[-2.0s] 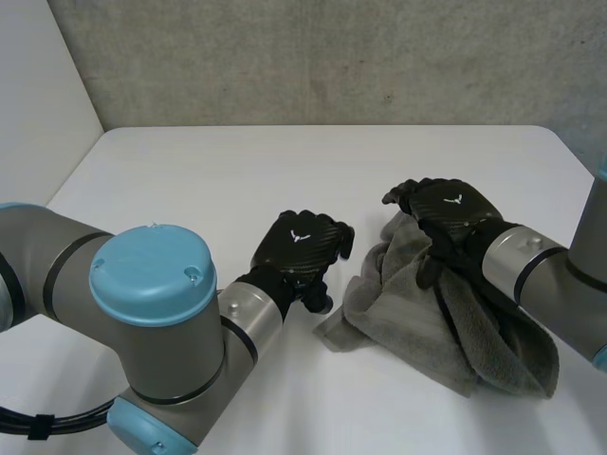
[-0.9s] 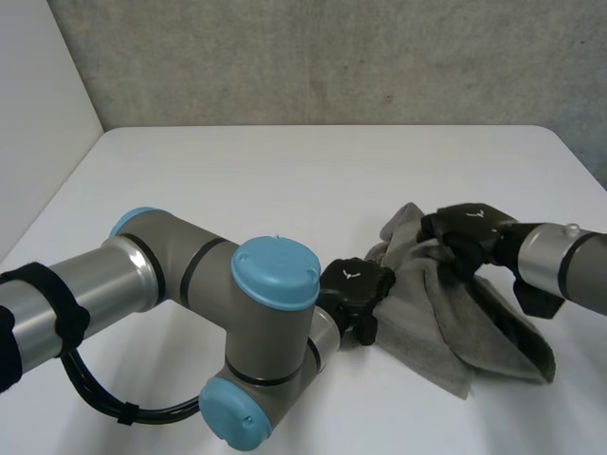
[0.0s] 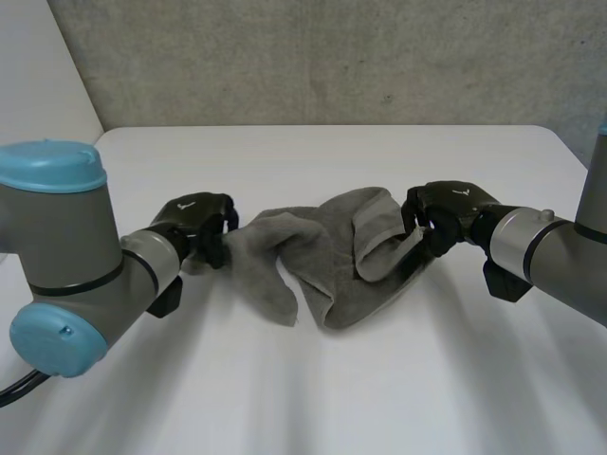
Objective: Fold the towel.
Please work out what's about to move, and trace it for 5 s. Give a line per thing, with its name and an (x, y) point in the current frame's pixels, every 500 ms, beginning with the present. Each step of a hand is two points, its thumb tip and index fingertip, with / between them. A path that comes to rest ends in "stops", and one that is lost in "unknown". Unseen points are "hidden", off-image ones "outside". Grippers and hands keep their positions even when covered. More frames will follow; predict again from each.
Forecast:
grey towel: (318, 255) (308, 264) (292, 269) (292, 249) (295, 223) (299, 196) (295, 168) (285, 131) (308, 257) (303, 267) (303, 267)
left robot hand: (217, 264)/(231, 233) (146, 230)/(168, 206) (156, 236)/(166, 172) (146, 224)/(154, 161) (130, 208)/(140, 156) (114, 191)/(126, 152) (134, 216)/(152, 183) outside (168, 278)/(189, 252) (162, 310)/(199, 235) (145, 378)/(191, 316)
right robot hand: (432, 251)/(409, 230) (468, 191)/(445, 165) (419, 224)/(401, 197) (434, 196)/(417, 162) (465, 152)/(447, 110) (497, 108)/(477, 59) (517, 160)/(487, 118) outside (456, 258)/(435, 232) (479, 274)/(459, 249) (477, 280)/(456, 254)

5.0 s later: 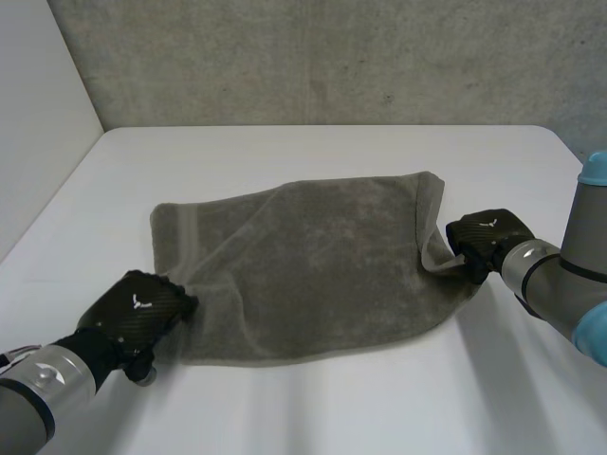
grey towel: (303, 267) (305, 264) (307, 260) (308, 257) (337, 186) (318, 207) (299, 148) (323, 233) (327, 231) (327, 234) (327, 236)
left robot hand: (145, 378)/(191, 316) (148, 355)/(190, 303) (151, 333)/(189, 290) (155, 310)/(188, 278) (111, 171)/(136, 135) (155, 143)/(171, 127) (168, 118)/(185, 95) (150, 287)/(176, 263) (139, 284)/(168, 257) (140, 264)/(168, 238) (140, 244)/(168, 220)
right robot hand: (477, 280)/(456, 254) (478, 280)/(457, 255) (478, 281)/(457, 255) (479, 282)/(458, 256) (596, 118)/(575, 64) (487, 113)/(477, 76) (469, 138)/(449, 109) (518, 270)/(511, 238) (543, 271)/(546, 205) (515, 303)/(497, 233) (486, 335)/(448, 261)

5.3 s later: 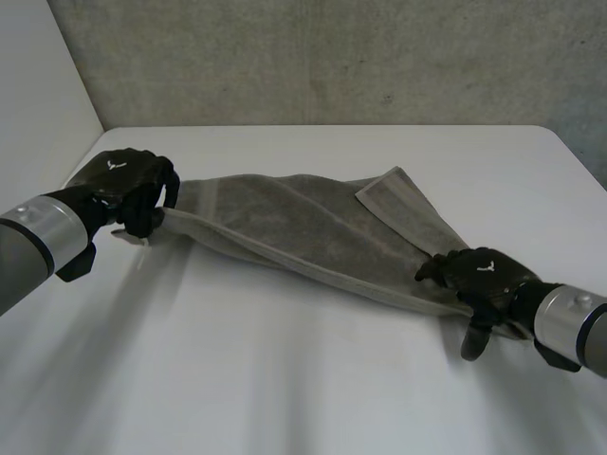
grey towel: (327, 238) (327, 238) (320, 217) (306, 141) (301, 108) (322, 221) (322, 238) (320, 262) (315, 291) (315, 291) (337, 291)
left robot hand: (140, 232)/(168, 209) (139, 230)/(167, 207) (131, 207)/(157, 184) outside outside (129, 207)/(150, 189) (90, 211)/(117, 185) (106, 232)/(137, 187) (158, 265)/(191, 193) (154, 281)/(188, 202) (151, 293)/(186, 208)
right robot hand: (469, 355)/(418, 278) (465, 337)/(436, 286) (492, 236)/(473, 215) outside outside (468, 212)/(443, 187) (496, 199)/(466, 167) (484, 217)/(452, 178) (445, 257)/(414, 209) (475, 307)/(446, 263) (500, 348)/(471, 306)

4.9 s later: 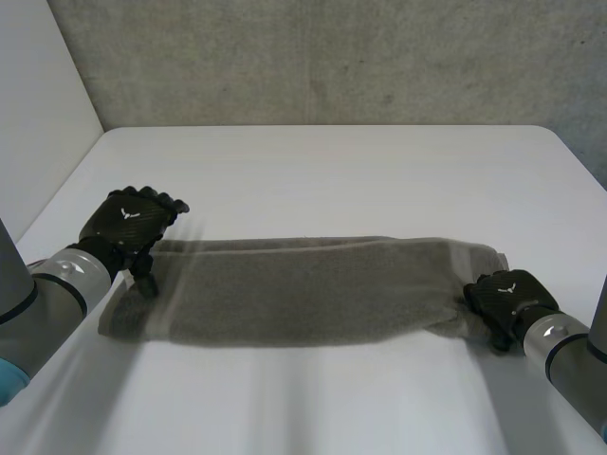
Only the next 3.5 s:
grey towel: (315, 291) (427, 293) (360, 295) (360, 297) (360, 297) (359, 299) (340, 299) (316, 296)
left robot hand: (151, 293)/(186, 209) (150, 291)/(185, 206) (151, 279)/(184, 190) (239, 281)/(280, 186) (343, 312)/(380, 222) (304, 319)/(316, 230) (252, 308)/(256, 214) (207, 273)/(206, 176)
right robot hand: (500, 348)/(471, 306) outside (338, 287)/(307, 246) (386, 305)/(336, 231) (468, 345)/(426, 263) (467, 346)/(433, 287) (416, 325)/(384, 274) (332, 299)/(299, 249)

